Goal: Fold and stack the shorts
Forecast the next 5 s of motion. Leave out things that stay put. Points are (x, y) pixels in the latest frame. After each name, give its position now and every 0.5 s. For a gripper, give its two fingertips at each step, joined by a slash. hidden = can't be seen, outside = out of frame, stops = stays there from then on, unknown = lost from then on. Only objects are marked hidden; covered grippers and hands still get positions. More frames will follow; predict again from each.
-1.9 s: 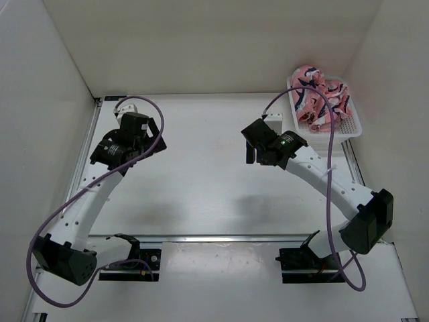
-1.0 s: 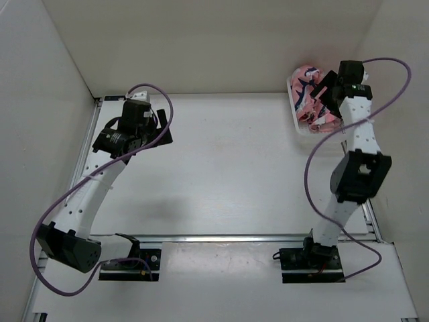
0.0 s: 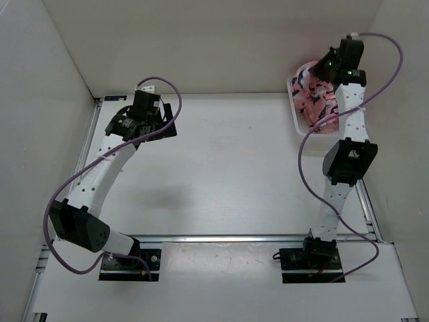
pink shark-print shorts: (318, 96) (264, 91) (220, 163) (220, 164) (220, 164) (218, 148) (208, 150) (227, 170) (228, 172) (229, 172) (231, 157)
robot's left gripper: (148, 135)/(172, 131) (106, 130)/(129, 117) (122, 139)/(144, 129) (150, 200)/(170, 189) (164, 191)/(176, 186) (166, 142)/(166, 142) (136, 153)/(158, 145) (153, 200)/(172, 190) (164, 215)/(178, 206) (176, 206)/(176, 206) (171, 187)/(171, 187)
robot's right gripper: (309, 69)/(309, 69) (269, 13)/(269, 13) (266, 88)/(282, 98) (264, 167)/(278, 174) (257, 166)/(258, 167) (251, 128)/(251, 128) (272, 139)/(272, 139) (285, 187)/(285, 187) (281, 182)/(292, 189) (278, 194)/(291, 207) (285, 175)/(285, 175)

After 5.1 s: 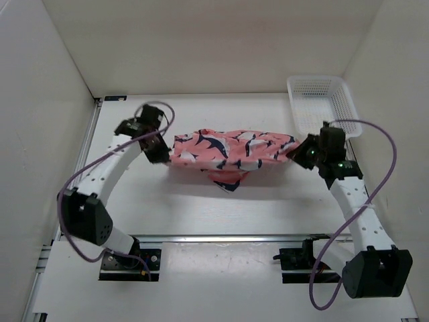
pink shark-print shorts: (231, 154) (229, 150) (287, 190) (308, 198) (262, 160) (215, 168) (207, 173) (208, 174) (215, 170) (224, 138) (198, 137)
robot's left gripper: (166, 160)/(166, 160) (105, 109)/(105, 109) (14, 128)/(14, 128) (156, 147)/(157, 147) (141, 137)/(143, 136) (135, 172)/(154, 160) (149, 215)/(166, 200) (160, 219)/(177, 205) (173, 196)/(173, 196) (149, 121)/(149, 121) (63, 119)/(63, 119)
robot's right gripper: (289, 154)/(289, 154) (304, 112)/(304, 112) (317, 140)/(317, 140) (289, 134)/(289, 134) (235, 88)/(235, 88) (255, 150)/(255, 150) (264, 175)/(264, 175) (264, 171)/(264, 171) (266, 168)/(266, 168) (275, 135)/(275, 135) (312, 122)/(312, 122)

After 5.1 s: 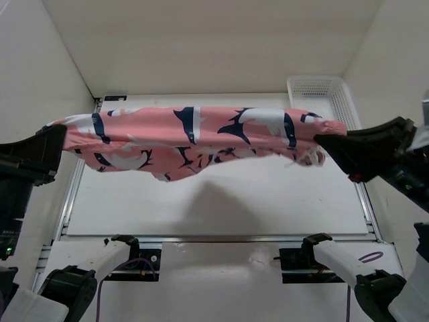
pink shark-print shorts: (194, 138) (208, 190) (208, 175) (198, 154) (212, 170) (217, 177) (218, 162) (216, 165) (220, 169) stops
robot's left gripper: (59, 121)/(59, 121) (99, 107)/(99, 107) (136, 114)/(136, 114) (135, 102)/(135, 102) (159, 173)/(159, 173) (171, 197)/(171, 197) (156, 141)/(156, 141) (167, 154)/(167, 154) (171, 202)/(193, 194) (168, 203)/(189, 194) (180, 224)/(199, 217)
robot's right gripper: (318, 129)/(318, 129) (287, 122)/(287, 122) (256, 128)/(256, 128) (250, 117)/(250, 117) (270, 146)/(270, 146) (273, 159)/(273, 159) (267, 115)/(267, 115) (267, 133)/(267, 133) (272, 141)/(282, 148) (269, 144)/(284, 151) (267, 148)/(280, 159)

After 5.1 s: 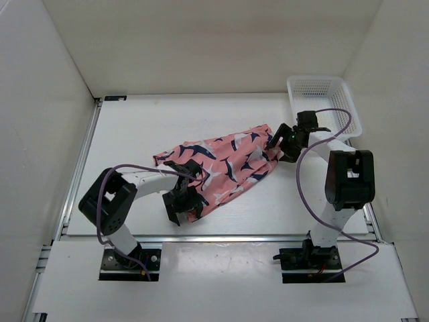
pink shark-print shorts: (220, 169) (213, 165) (213, 146) (214, 169) (214, 174) (214, 174) (222, 171) (215, 170) (206, 173) stops
robot's left gripper: (180, 224)/(198, 217) (184, 210)/(184, 210) (161, 154)/(161, 154) (153, 197)/(170, 188) (149, 184)/(167, 174) (143, 183)/(160, 172) (160, 181)/(167, 177) (175, 180)/(175, 180) (175, 179)/(175, 179) (165, 176)/(175, 170) (170, 152)/(188, 145)
robot's right gripper: (267, 149)/(280, 159) (267, 156)/(267, 156) (266, 129)/(266, 129) (271, 177)/(290, 185) (273, 175)/(289, 185) (273, 180)/(273, 180) (286, 159)/(286, 159) (246, 146)/(246, 146) (199, 165)/(199, 165) (179, 173)/(197, 161) (222, 151)/(231, 150)

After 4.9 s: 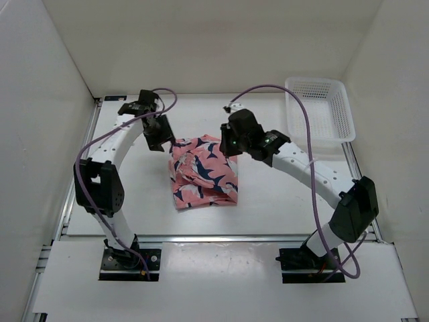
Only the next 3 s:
pink shark-print shorts: (204, 172) (204, 172) (192, 174) (192, 174) (191, 172) (192, 168) (199, 166)
robot's left gripper: (164, 151)/(176, 145) (188, 167)/(189, 167) (175, 161)/(175, 161) (163, 180)/(177, 175) (166, 165)/(172, 163) (169, 163)/(177, 161) (161, 131)/(182, 125)
robot's right gripper: (220, 149)/(222, 148) (224, 154)/(237, 154) (224, 157)/(224, 157) (207, 186)/(207, 186) (201, 155)/(201, 155) (208, 158)/(209, 158) (235, 119)/(260, 122)

